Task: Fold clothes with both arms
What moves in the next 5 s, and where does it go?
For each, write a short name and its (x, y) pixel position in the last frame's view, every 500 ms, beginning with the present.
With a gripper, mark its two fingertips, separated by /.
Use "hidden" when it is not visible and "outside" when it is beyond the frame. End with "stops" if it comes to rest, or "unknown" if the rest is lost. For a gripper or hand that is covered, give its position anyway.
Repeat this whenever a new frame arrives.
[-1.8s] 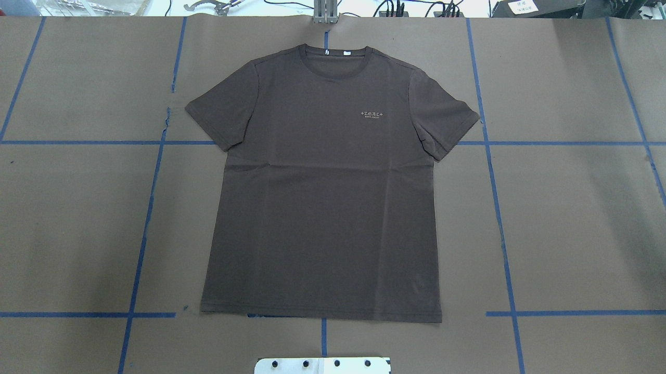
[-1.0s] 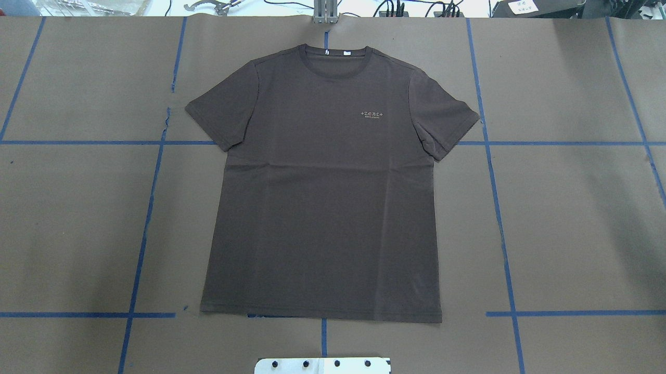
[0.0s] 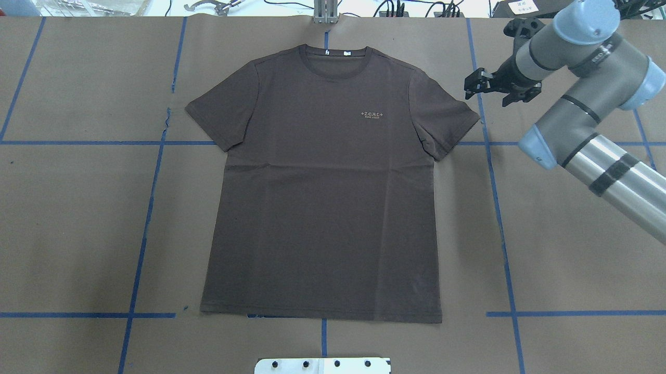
robot's left gripper: outside outside outside outside outside outside outside outside outside outside (67, 94)/(103, 93)
robot's right gripper: (468, 97)/(502, 104) (452, 94)/(480, 104) (461, 101)/(485, 110) (460, 112)/(484, 120) (463, 114)/(481, 121) (468, 113)/(468, 113) (433, 99)/(434, 100) (398, 94)/(399, 94) (375, 89)/(390, 94) (366, 78)/(400, 92) (405, 77)/(439, 94)

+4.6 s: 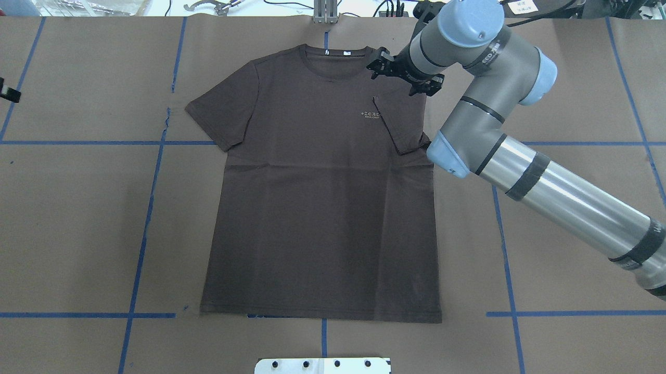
robot's left gripper: outside/(19, 99) (88, 93)/(124, 92) (148, 92)/(181, 91) (174, 105)/(201, 104) (181, 109)/(198, 108) (191, 108)/(191, 108) (195, 102)/(195, 102) (179, 108)/(197, 108) stops
robot's right gripper: (376, 77)/(410, 92) (414, 79)/(447, 96) (427, 83)/(460, 100) (429, 84)/(462, 101) (429, 85)/(462, 103) stops

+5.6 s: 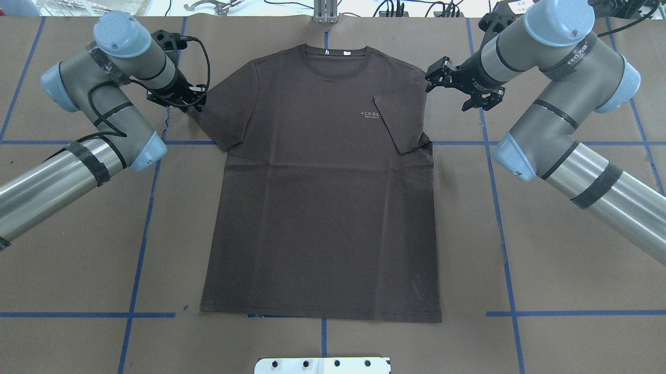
robot's left gripper: (185, 110)/(201, 109) (197, 107)/(198, 107) (224, 94)/(225, 94) (261, 101)/(262, 101) (266, 97)/(267, 97) (258, 102)/(281, 96) (242, 126)/(266, 119) (235, 121)/(259, 113) (233, 114)/(258, 105) stops
robot's right gripper: (429, 91)/(462, 108) (431, 91)/(464, 108) (431, 91)/(464, 108) (432, 92)/(466, 109) (433, 92)/(466, 109) (419, 103)/(452, 122) (397, 193)/(431, 215) (407, 267)/(439, 297) (429, 304)/(456, 332) (432, 317)/(453, 338) (438, 325)/(445, 332)

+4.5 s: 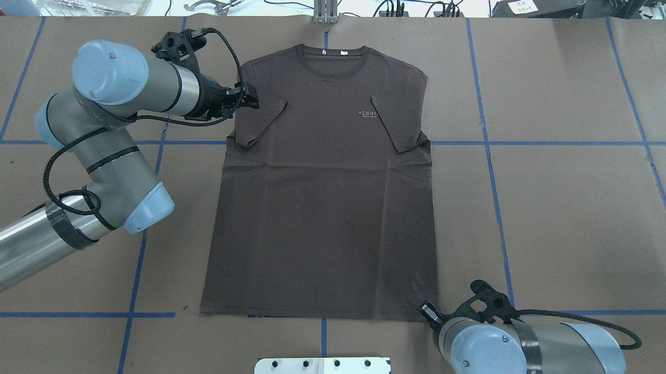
robot's left gripper: (232, 113)/(257, 104) (232, 114)/(256, 105) (231, 113)/(256, 104) (229, 114)/(255, 105) (229, 115)/(254, 105) (229, 115)/(254, 105) (228, 114)/(254, 105) (236, 153)/(262, 142) (226, 254)/(257, 240) (204, 295)/(234, 280) (194, 306)/(222, 292)
robot's right gripper: (432, 317)/(453, 338) (438, 325)/(445, 332) (442, 324)/(442, 324) (436, 311)/(443, 319) (429, 308)/(452, 331) (433, 311)/(452, 330) (441, 321)/(441, 321) (427, 312)/(427, 312) (424, 311)/(424, 311) (426, 305)/(426, 305) (426, 303)/(426, 303)

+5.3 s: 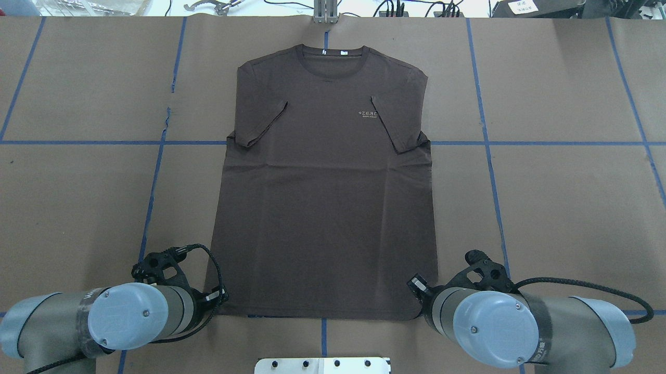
dark brown T-shirt: (325, 186) (325, 186) (325, 188) (326, 196) (324, 213) (322, 175) (318, 151) (316, 143) stops
robot's left gripper: (196, 312)/(220, 300) (200, 310)/(214, 304) (208, 308)/(209, 308) (216, 331)/(216, 331) (212, 333)/(213, 333) (214, 202)/(214, 202) (203, 124)/(204, 124) (211, 106)/(211, 105) (215, 105)/(215, 105) (206, 108)/(216, 104) (211, 111)/(221, 107)
robot's right gripper: (426, 302)/(426, 302) (428, 297)/(428, 297) (431, 297)/(431, 297) (439, 316)/(439, 316) (444, 304)/(444, 304) (418, 202)/(418, 202) (417, 124)/(417, 124) (420, 94)/(420, 94) (410, 87)/(410, 87) (401, 81)/(409, 87) (415, 142)/(431, 156)

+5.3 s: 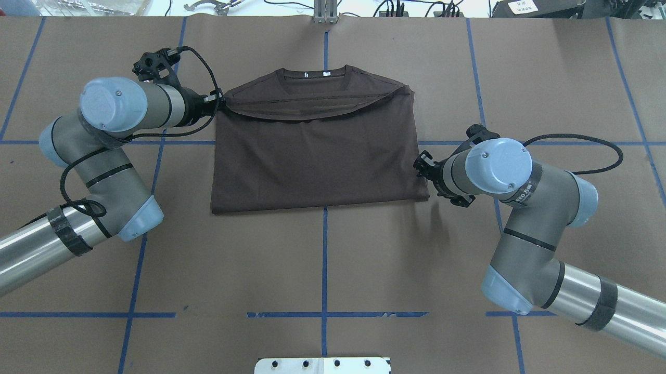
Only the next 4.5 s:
dark brown T-shirt: (317, 141) (317, 141) (317, 141) (323, 152) (331, 167) (364, 237) (366, 243) stops
robot's left gripper: (212, 111)/(223, 107) (211, 109)/(221, 105) (210, 109)/(220, 105) (209, 110)/(220, 105) (213, 110)/(225, 105) (227, 116)/(241, 110) (239, 155)/(255, 146) (221, 231)/(245, 218) (231, 250)/(256, 238) (234, 246)/(257, 235)
robot's right gripper: (422, 174)/(440, 191) (420, 185)/(438, 202) (416, 181)/(433, 197) (419, 189)/(420, 190) (423, 221)/(424, 222) (443, 327)/(446, 329) (441, 314)/(476, 333) (436, 214)/(483, 243) (435, 192)/(481, 218) (436, 192)/(481, 217)

